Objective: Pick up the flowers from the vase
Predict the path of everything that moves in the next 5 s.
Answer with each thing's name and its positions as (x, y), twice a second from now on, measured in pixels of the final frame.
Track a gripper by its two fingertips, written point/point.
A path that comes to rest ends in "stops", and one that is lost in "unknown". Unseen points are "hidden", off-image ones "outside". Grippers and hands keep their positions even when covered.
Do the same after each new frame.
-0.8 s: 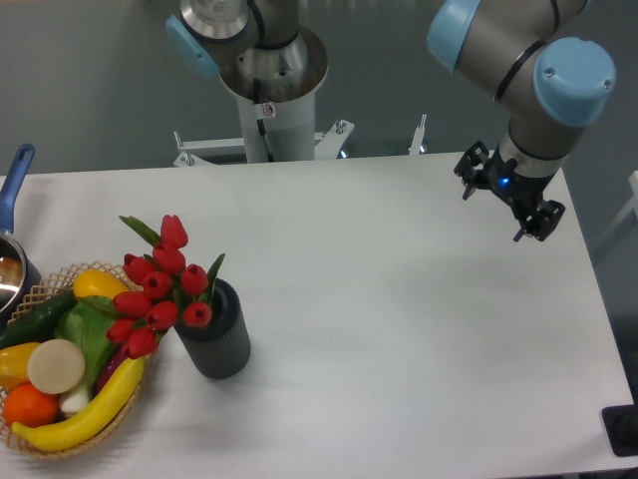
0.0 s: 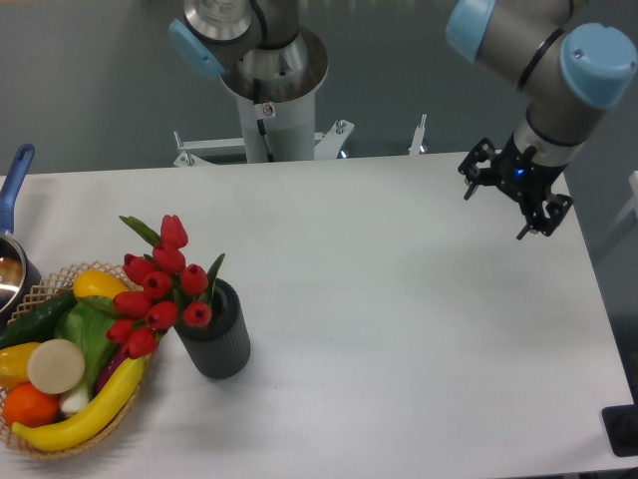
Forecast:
red tulip bouquet: (163, 286) (163, 286) (163, 286) (163, 286) (163, 286) (163, 286) (160, 287) (162, 292) (165, 288) (178, 261) (228, 237)
gripper: (518, 233)/(470, 197) (490, 242)/(438, 209) (400, 281)/(349, 247) (311, 296)/(268, 254) (258, 293)/(216, 246) (227, 312)/(191, 262) (200, 323)/(168, 273) (182, 305)/(182, 305) (186, 298)/(186, 298) (170, 265)/(170, 265) (190, 250)/(190, 250)

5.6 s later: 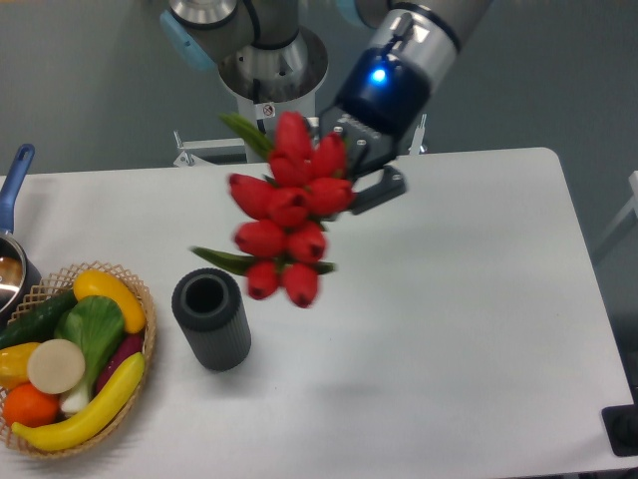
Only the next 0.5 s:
red tulip bouquet: (288, 208) (382, 257)
gripper: (290, 229)/(290, 229) (408, 267)/(408, 267)

